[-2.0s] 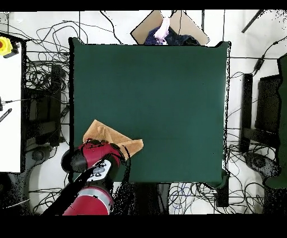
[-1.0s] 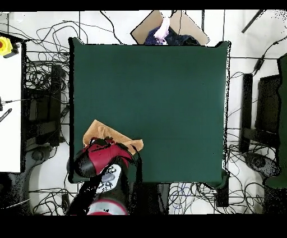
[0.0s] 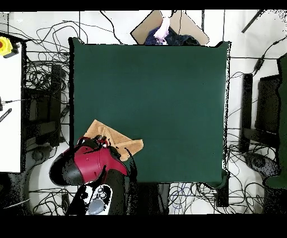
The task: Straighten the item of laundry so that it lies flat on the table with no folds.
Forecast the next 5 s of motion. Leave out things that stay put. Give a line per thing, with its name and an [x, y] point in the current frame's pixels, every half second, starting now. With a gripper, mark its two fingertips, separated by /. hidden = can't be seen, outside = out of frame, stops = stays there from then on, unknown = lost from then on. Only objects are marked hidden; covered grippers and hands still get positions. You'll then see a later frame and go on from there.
robot gripper: [86, 138]/[100, 136] [90, 137]/[103, 139] [88, 134]/[99, 136] [98, 127]/[109, 131] [103, 121]/[114, 125] [103, 123]/[115, 127] [103, 129]/[115, 131] [101, 131]/[112, 133] [97, 137]/[108, 137] [89, 142]/[101, 140] [83, 146]/[95, 144]

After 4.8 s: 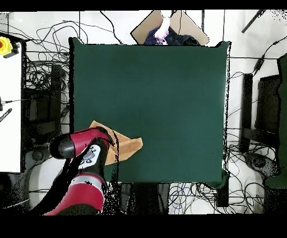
tan towel: [104, 146] [104, 146] [104, 146] [104, 146] [107, 146] [111, 152] [111, 159] [109, 162] stops
robot gripper: [86, 145]/[97, 143] [80, 147]/[91, 145] [83, 146]/[87, 146] [88, 145]/[91, 145] [117, 156]/[120, 156] [119, 179]/[122, 179] [113, 195]/[116, 195] [107, 199]/[110, 199] [104, 196]/[112, 197] [105, 189]/[117, 190] [107, 179]/[120, 181]

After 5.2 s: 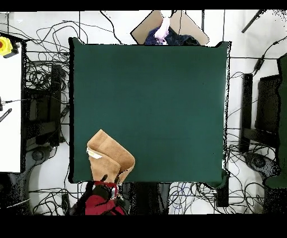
tan towel: [109, 162] [109, 162] [109, 162] [109, 162] [109, 162] [109, 162] [109, 162] [109, 162] [109, 162] [113, 162] [123, 168]
robot gripper: [106, 175]/[118, 177] [108, 168]/[119, 170] [108, 163]/[119, 166] [104, 154]/[114, 157] [101, 149]/[113, 153] [97, 137]/[108, 141] [94, 130]/[104, 133] [96, 130]/[106, 134] [96, 130]/[103, 133] [101, 132]/[104, 134] [131, 139]/[134, 140]

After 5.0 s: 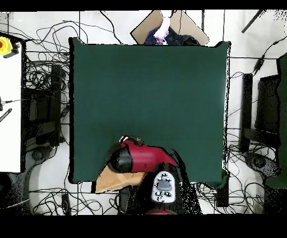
tan towel: [123, 168] [131, 168] [131, 166] [135, 168] [142, 159] [147, 151] [151, 144] [152, 143] stops
robot gripper: [131, 139]/[134, 140] [148, 139]/[151, 140] [147, 135]/[150, 136] [152, 131]/[155, 132] [162, 122]/[165, 123] [166, 114]/[169, 115] [171, 109]/[174, 110] [173, 106]/[183, 109] [161, 111]/[172, 113] [138, 120]/[150, 119] [136, 129]/[148, 127]

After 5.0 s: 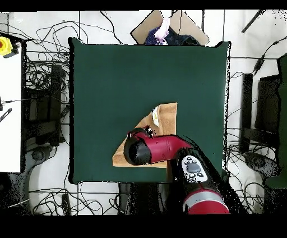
tan towel: [152, 141] [152, 141] [152, 141] [152, 141] [152, 141] [152, 141] [152, 142] [152, 143] [151, 141] [148, 138] [145, 136]
robot gripper: [136, 129]/[148, 127] [140, 140]/[153, 138] [146, 145]/[157, 143] [148, 145]/[160, 143] [151, 141]/[163, 140] [152, 141]/[163, 140] [152, 145]/[159, 145] [155, 147]/[158, 147] [152, 143]/[155, 143] [134, 131]/[137, 132] [122, 119]/[124, 120]

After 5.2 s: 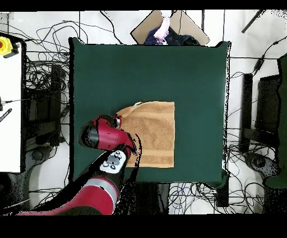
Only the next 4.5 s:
robot gripper: [117, 114]/[119, 116] [116, 108]/[119, 110] [116, 107]/[119, 109] [115, 101]/[125, 105] [120, 102]/[131, 106] [127, 109]/[137, 113] [127, 114]/[138, 117] [123, 114]/[134, 117] [118, 111]/[129, 115] [109, 107]/[118, 112]

